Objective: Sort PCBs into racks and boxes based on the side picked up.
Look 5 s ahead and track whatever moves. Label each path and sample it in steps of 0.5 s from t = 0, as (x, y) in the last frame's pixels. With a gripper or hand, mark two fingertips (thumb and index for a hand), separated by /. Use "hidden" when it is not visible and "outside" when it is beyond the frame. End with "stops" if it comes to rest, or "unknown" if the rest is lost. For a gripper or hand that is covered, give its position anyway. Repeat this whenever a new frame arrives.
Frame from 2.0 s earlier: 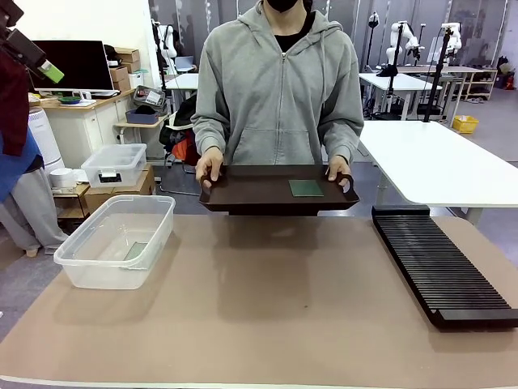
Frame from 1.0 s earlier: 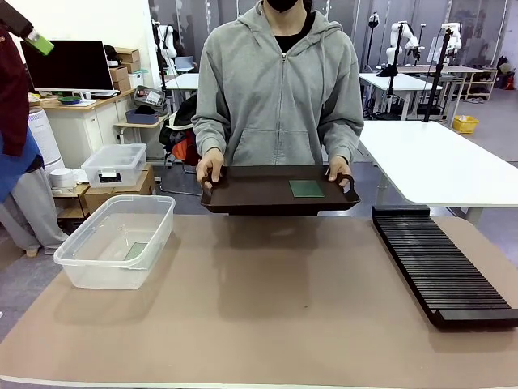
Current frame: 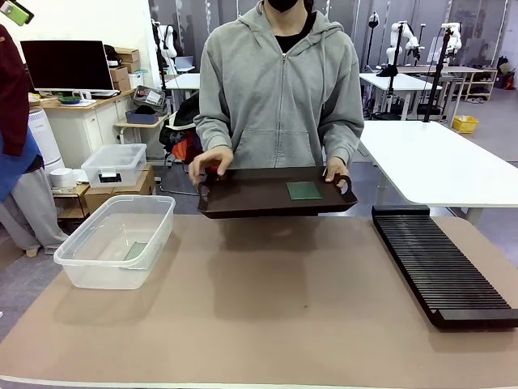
green circuit board: (304, 190) (302, 189) (300, 188) (297, 187) (279, 170) (230, 131) (190, 109) (186, 113) (187, 119) (194, 122) (196, 122)
hand on the left: (220, 174)/(197, 181) (250, 176)/(230, 184) (281, 178)/(263, 188) (290, 180)/(275, 188) (278, 169)/(269, 174) (237, 132)/(230, 137) (193, 103)/(179, 110) (189, 107)/(168, 112) (189, 112)/(167, 117) (197, 116)/(173, 121) (197, 116)/(174, 121)

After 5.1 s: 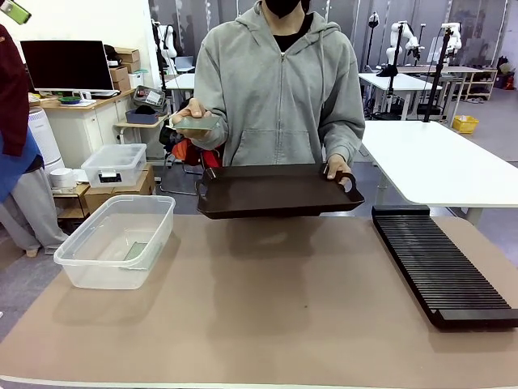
green circuit board: (196, 122) (196, 123) (196, 123) (197, 124) (199, 124) (200, 124) (199, 124) (197, 125) (194, 127) (190, 127) (186, 127)
robot's left gripper: (22, 19)/(27, 18) (34, 37)/(35, 53) (68, 38)/(63, 72) (73, 35)/(69, 71) (101, 47)/(89, 84) (136, 59)/(129, 101) (148, 83)/(145, 123) (149, 84)/(145, 123) (156, 88)/(153, 128) (166, 91)/(167, 131) (174, 93)/(177, 133)

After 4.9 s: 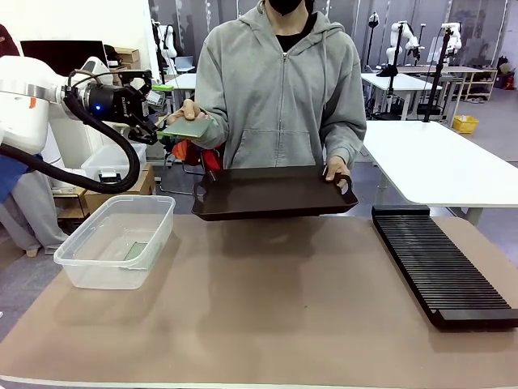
hand on the left: (190, 118)/(169, 122) (188, 119)/(166, 123) (186, 120)/(165, 123) (185, 119)/(164, 122) (185, 114)/(168, 118) (185, 115)/(168, 118) (185, 115)/(168, 118) (185, 115)/(168, 118) (185, 111)/(171, 121) (184, 111)/(184, 147) (198, 172)/(190, 190)
robot's left gripper: (172, 92)/(176, 132) (178, 95)/(181, 135) (183, 110)/(184, 130) (183, 117)/(184, 133) (182, 128)/(182, 129) stops

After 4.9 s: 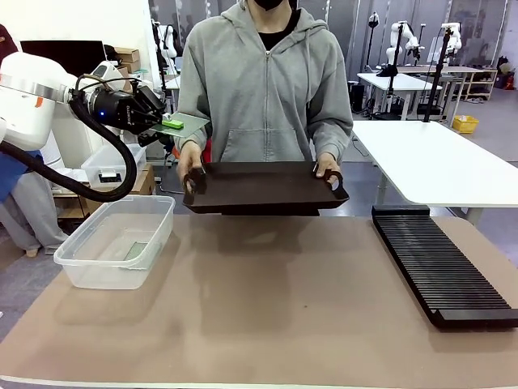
green circuit board: (180, 125) (180, 125) (161, 141) (141, 157) (126, 172) (131, 183) (136, 195) (140, 204) (134, 221) (134, 237) (133, 245)
dark brown tray: (265, 187) (270, 185) (274, 186) (278, 187) (282, 188) stops
hand on the left: (197, 170)/(188, 190) (202, 179)/(197, 186) (207, 180)/(202, 187) (212, 180)/(206, 187) (215, 181)/(209, 187) (215, 181)/(209, 188) (215, 181)/(209, 188) (215, 182)/(210, 188) (219, 182)/(211, 188) stops
hand on the right: (319, 176)/(331, 182) (326, 173)/(338, 178) (330, 175)/(342, 180) (333, 177)/(345, 181) (336, 178)/(348, 182) stops
robot's left gripper: (182, 128)/(182, 130) (182, 128)/(182, 130) (176, 130)/(176, 131) (143, 143)/(143, 144) (127, 178)/(127, 179) (141, 196)/(140, 196) (141, 209)/(141, 209) (142, 209)/(141, 210) (135, 227)/(135, 227) (136, 247)/(135, 248) (141, 248)/(128, 250)

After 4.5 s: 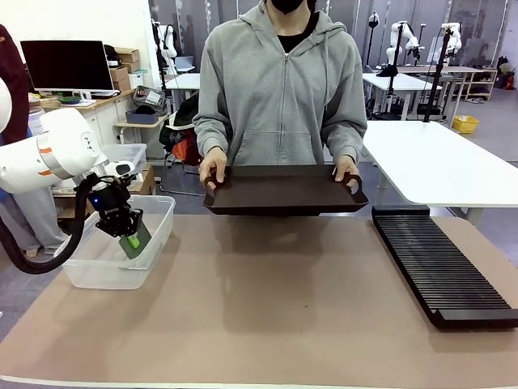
green circuit board: (134, 237) (133, 245) (132, 252) (131, 259) stops
robot's left gripper: (136, 247)/(135, 248) (141, 248)/(128, 250) (134, 229)/(117, 232) (136, 220)/(117, 225) (136, 222)/(117, 226) (129, 199)/(103, 203) (102, 166)/(83, 167) (84, 131)/(70, 127) (79, 121)/(66, 115) (77, 112)/(64, 106) (53, 68)/(49, 60)

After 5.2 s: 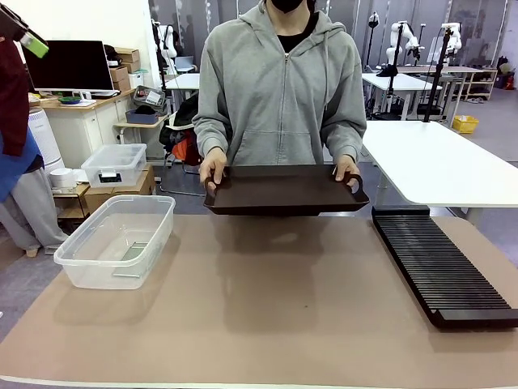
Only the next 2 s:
robot's left gripper: (44, 55)/(45, 47) (40, 27)/(42, 20) (37, 18)/(41, 10) (32, 20)/(38, 13) (32, 20)/(38, 13)

